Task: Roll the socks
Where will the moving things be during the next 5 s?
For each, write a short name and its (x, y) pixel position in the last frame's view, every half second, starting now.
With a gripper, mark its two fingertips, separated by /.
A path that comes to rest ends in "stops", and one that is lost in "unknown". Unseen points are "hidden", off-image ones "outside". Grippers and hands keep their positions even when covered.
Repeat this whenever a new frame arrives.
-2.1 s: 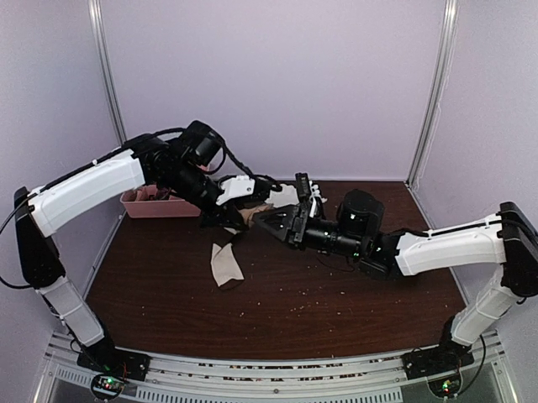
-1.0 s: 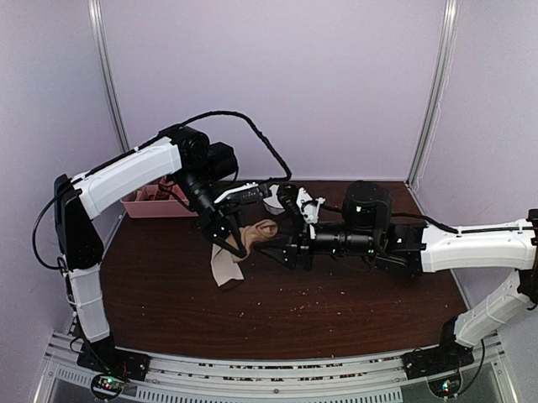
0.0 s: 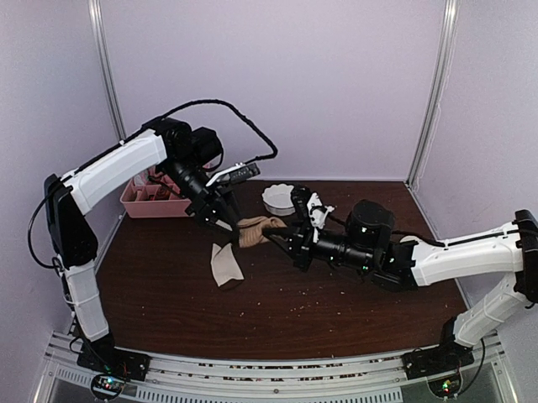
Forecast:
tan rolled sock: (259, 230) (257, 220) (250, 215) (243, 210) (214, 191) (175, 167) hidden hidden hidden hidden hidden
left gripper: (236, 236)/(241, 229) (234, 218)/(244, 211) (235, 211)/(242, 206) (236, 213)/(240, 208) (209, 194)/(213, 190) (173, 174)/(178, 170) (174, 186)/(179, 182) (175, 193)/(180, 189) (177, 194)/(182, 190) (179, 195)/(184, 191) (184, 196)/(188, 193)
right gripper: (262, 229)/(264, 233) (261, 221)/(262, 224) (254, 217)/(255, 220) (245, 214)/(246, 218) (253, 219)/(255, 223) (271, 229)/(272, 232) (273, 241)/(274, 244) (274, 246)/(274, 249) (273, 249)/(273, 252) (272, 252)/(272, 256) (247, 251)/(250, 255)

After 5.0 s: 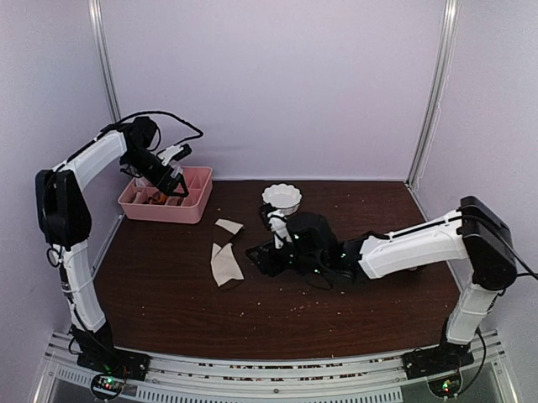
cream and brown sock: (226, 255) (226, 255) (226, 255) (236, 260) (252, 267) (276, 277) (291, 283) (290, 283) (288, 283) (286, 280) (282, 263)
left gripper: (184, 196)/(188, 193) (133, 198)/(137, 193) (131, 221)/(136, 218) (134, 229)/(138, 225) (136, 233)/(140, 230) (137, 232)/(141, 228) (138, 231)/(141, 228) (141, 227)/(144, 224) (144, 222)/(146, 220) stops
right gripper: (245, 251)/(248, 255) (225, 290)/(238, 305) (224, 286)/(236, 302) (243, 285)/(252, 298) (260, 277)/(268, 287) (274, 255)/(283, 266) (278, 250)/(286, 258) (267, 252)/(274, 258) (259, 248)/(264, 253) (254, 245)/(258, 250) (252, 229)/(256, 233)

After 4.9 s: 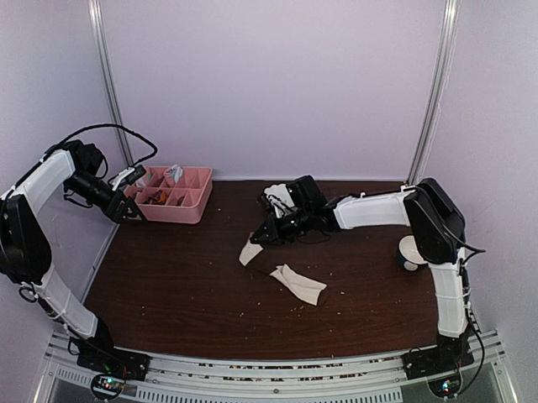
cream and brown sock: (283, 274) (276, 185) (246, 292) (242, 309) (246, 301) (254, 289) (255, 288) stops
left gripper: (144, 222)/(146, 220) (145, 222)/(148, 220) (145, 222)/(148, 220) (164, 245)/(168, 242) (174, 259)/(178, 256) (157, 237)/(162, 234) (159, 236)/(164, 233) (194, 286)/(200, 283) (215, 312)/(222, 310) (221, 309)/(227, 307) (227, 307)/(232, 304)
right gripper: (250, 239)/(253, 243) (272, 156)/(274, 160) (215, 294)/(219, 299) (242, 292)/(247, 297) (262, 275)/(270, 280) (271, 260)/(281, 270) (281, 263)/(294, 283) (305, 274)/(317, 300) (306, 292)/(319, 319) (281, 319)/(296, 338) (256, 346)/(272, 358)

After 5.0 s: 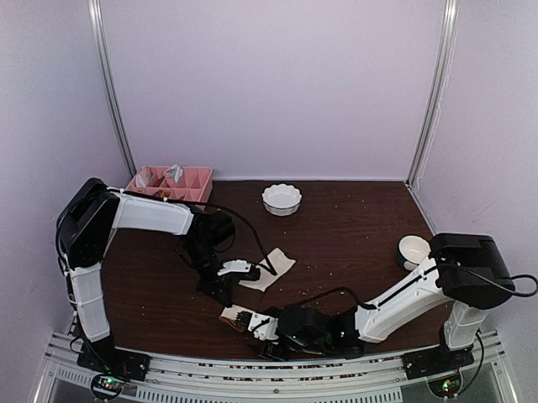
cream and brown sock: (258, 286) (258, 286) (258, 286) (259, 281) (261, 274) (263, 269) (264, 269) (264, 269) (265, 269) stops
left gripper: (227, 306)/(232, 304) (233, 299)/(238, 296) (240, 291)/(245, 289) (240, 282)/(244, 280) (235, 274)/(240, 272) (232, 278)/(237, 276) (235, 301)/(241, 298) (238, 305)/(244, 301) (241, 303)/(247, 299) stops
right gripper: (254, 348)/(271, 359) (252, 341)/(270, 354) (251, 335)/(269, 349) (251, 325)/(266, 336) (252, 313)/(261, 320) (254, 303)/(259, 308) (257, 302)/(261, 307) (257, 302)/(261, 307) (258, 302)/(262, 307) (272, 300)/(279, 306) (300, 289)/(309, 301)

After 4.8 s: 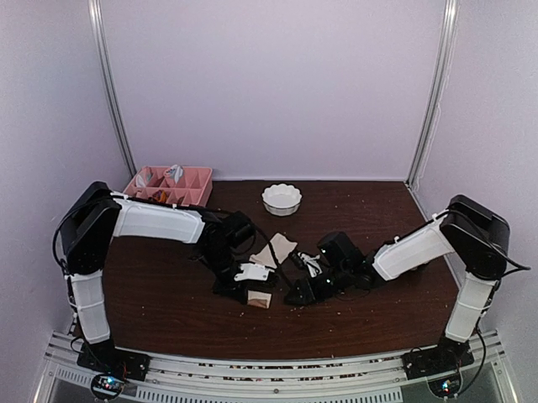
left gripper: (244, 304)/(248, 301) (242, 309)/(246, 305) (245, 307)/(250, 303) (245, 306)/(250, 302) (245, 306)/(249, 302) (236, 296)/(240, 293) (228, 291)/(232, 288) (236, 301)/(241, 296) (240, 301)/(245, 297) (243, 305)/(248, 299) (246, 305)/(251, 300)
right gripper: (283, 299)/(292, 305) (319, 277)/(330, 296) (288, 326)/(310, 343) (260, 324)/(278, 334) (265, 320)/(279, 329) (260, 310)/(281, 321) (255, 305)/(271, 312) (254, 300)/(259, 304) stops

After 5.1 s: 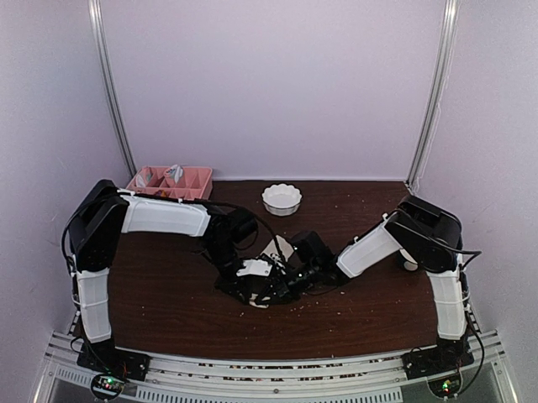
left gripper: (246, 305)/(251, 300) (247, 308)/(252, 302) (247, 307)/(252, 302) (247, 303)/(252, 299) (247, 302)/(252, 299) (247, 306)/(251, 302) (247, 306)/(251, 302) (244, 303)/(248, 300) (239, 300)/(245, 297) (239, 296)/(244, 292) (250, 301)/(255, 296)
right gripper: (255, 300)/(260, 304) (259, 300)/(264, 305) (261, 300)/(266, 305) (273, 299)/(281, 305) (299, 291)/(310, 303) (316, 284)/(330, 303) (280, 308)/(296, 321) (267, 308)/(287, 320) (261, 301)/(285, 314) (261, 296)/(267, 300) (262, 294)/(267, 298)

